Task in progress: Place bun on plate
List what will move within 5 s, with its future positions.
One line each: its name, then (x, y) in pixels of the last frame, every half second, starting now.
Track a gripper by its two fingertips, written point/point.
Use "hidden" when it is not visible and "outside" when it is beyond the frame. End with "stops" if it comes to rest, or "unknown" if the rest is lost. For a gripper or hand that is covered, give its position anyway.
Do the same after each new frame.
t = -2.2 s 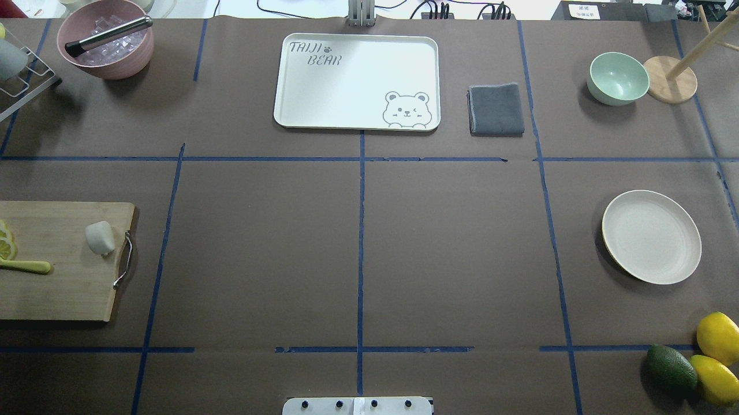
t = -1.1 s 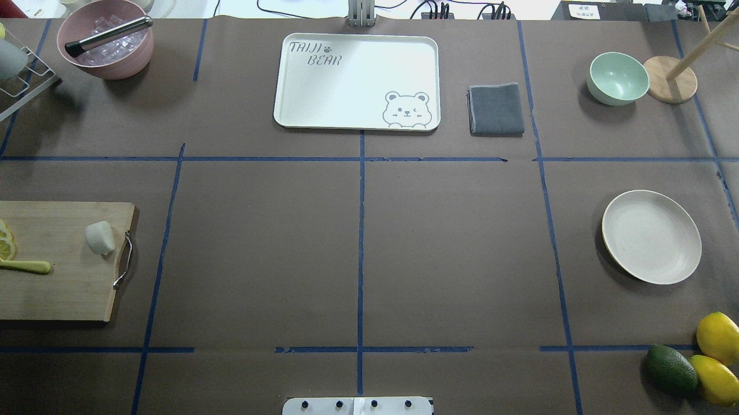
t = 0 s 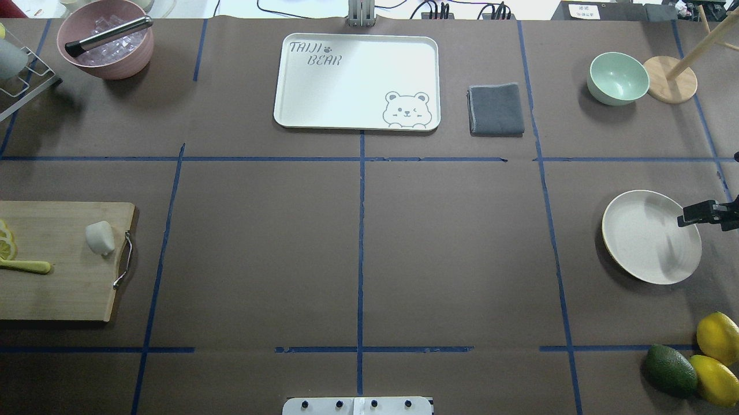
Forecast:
round white plate: (651, 236) (648, 235) (645, 234) (642, 233) (591, 181) (471, 183) (379, 212) (368, 231) stops
robot's left gripper: outside outside outside outside outside outside outside outside outside outside outside/(37, 177)
robot's right gripper: (681, 222)/(722, 226) (678, 231)/(713, 234) (684, 237)/(702, 238) (688, 234)/(690, 235) (640, 184)/(642, 185) (511, 181)/(513, 182) (422, 222)/(424, 223) (412, 242)/(414, 243) (404, 236)/(419, 240) (401, 207)/(440, 220) (431, 186)/(475, 196)

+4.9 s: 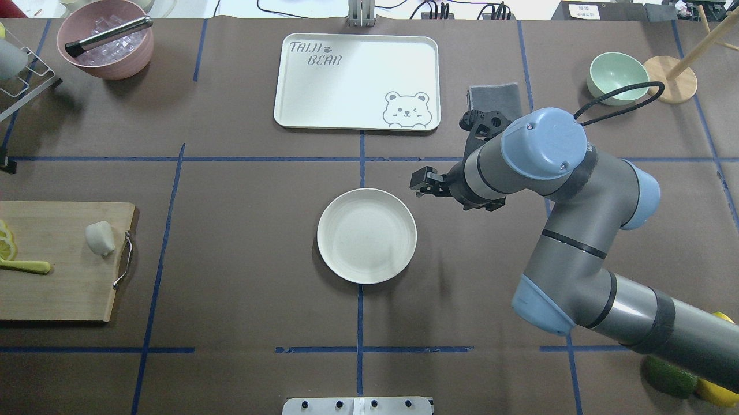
small white bun: (100, 237) (100, 237) (100, 237) (100, 237) (100, 237) (100, 237) (100, 237) (100, 235) (121, 228) (206, 214) (300, 229)
robot's left gripper: outside/(14, 168) (30, 211)/(79, 204) (69, 228)/(115, 220) (77, 232)/(122, 224) (77, 241)/(123, 234) (81, 242)/(120, 236) (89, 241)/(115, 237) (95, 237)/(109, 235) (112, 227)/(125, 225) (202, 208)/(216, 206) (292, 228)/(305, 228)
robot's right gripper: (421, 192)/(464, 204) (466, 165)/(513, 170) (518, 140)/(567, 144) (549, 135)/(599, 138) (552, 135)/(601, 138) (553, 135)/(602, 138) (553, 135)/(602, 138) (553, 135)/(602, 138) (556, 136)/(606, 139) (604, 133)/(655, 133) (693, 136)/outside

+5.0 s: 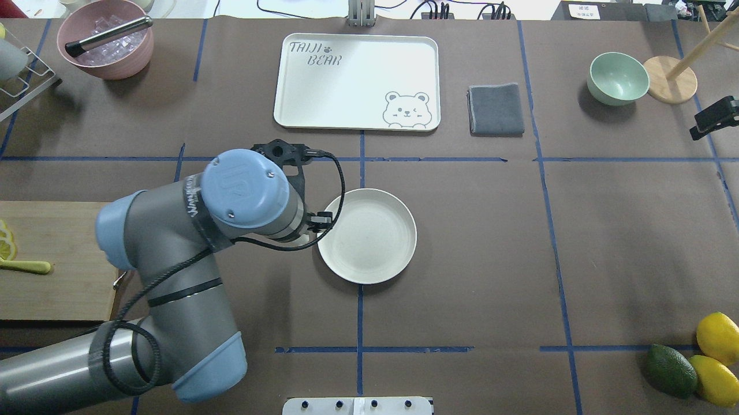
small white bun: (300, 229) hidden hidden (367, 236) stops
robot's left gripper: (292, 228)/(305, 228) (340, 236)/(353, 237) (359, 237)/(372, 237) (361, 237)/(376, 237) (347, 236)/(388, 237) (331, 214)/(376, 215) (212, 177)/(262, 186) (64, 141)/(115, 155) outside outside outside
robot's right gripper: (693, 136)/outside outside outside outside outside outside outside outside outside outside outside

